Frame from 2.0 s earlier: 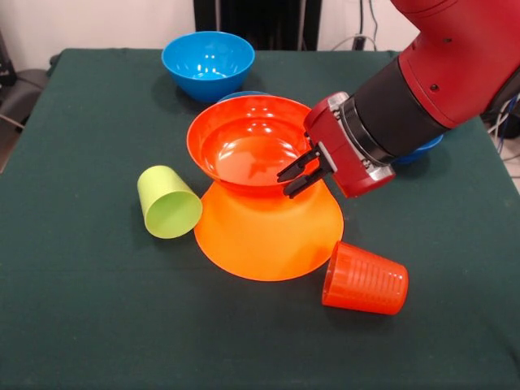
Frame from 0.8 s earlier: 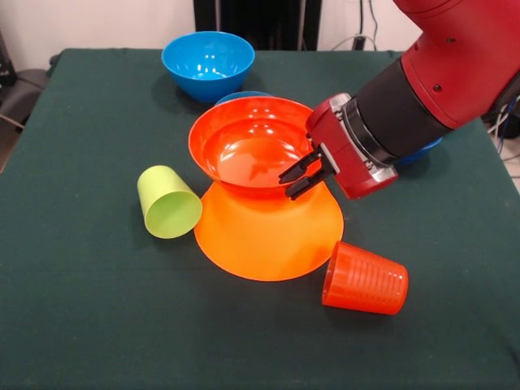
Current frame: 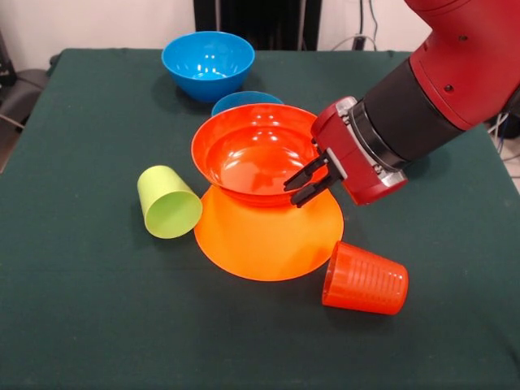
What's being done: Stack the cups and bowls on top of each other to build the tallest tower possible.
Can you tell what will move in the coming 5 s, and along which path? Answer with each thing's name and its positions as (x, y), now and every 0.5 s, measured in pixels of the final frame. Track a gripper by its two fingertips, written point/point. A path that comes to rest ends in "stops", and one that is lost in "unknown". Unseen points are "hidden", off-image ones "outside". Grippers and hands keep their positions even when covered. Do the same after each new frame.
gripper: (292, 199)/(292, 199) (291, 199)/(291, 199) (301, 215)/(283, 184) (307, 220)/(287, 189) (310, 221)/(290, 190) (312, 211)/(293, 179) (321, 191)/(304, 158) (346, 176)/(327, 141) (368, 169)/(345, 132) (352, 171)/(328, 131) (287, 199)/(266, 159)

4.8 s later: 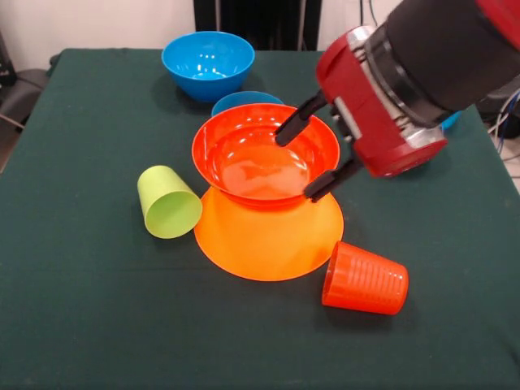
gripper: (304, 192)/(282, 151) (262, 214)/(244, 175) (242, 225)/(226, 187) (252, 226)/(235, 189) (268, 232)/(249, 192) (273, 232)/(253, 192) (256, 233)/(237, 191) (209, 232)/(191, 190) (176, 232)/(157, 188) (192, 235)/(171, 192) (190, 245)/(168, 202)

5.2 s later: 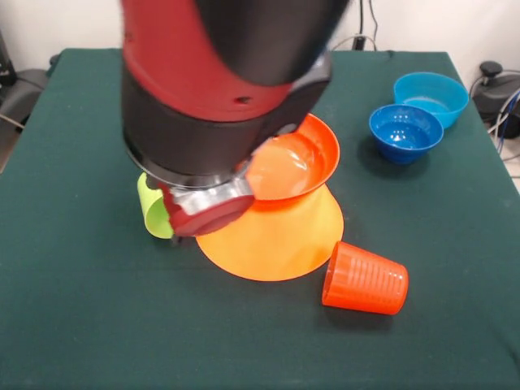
gripper: (173, 235)/(154, 192) (157, 224)/(142, 180) (157, 231)/(141, 188) (148, 240)/(129, 200) (144, 214)/(125, 178) (129, 176)/(109, 142) (130, 185)/(110, 153) (136, 204)/(116, 170) (147, 212)/(127, 178) (153, 211)/(134, 177) (137, 216)/(119, 182)

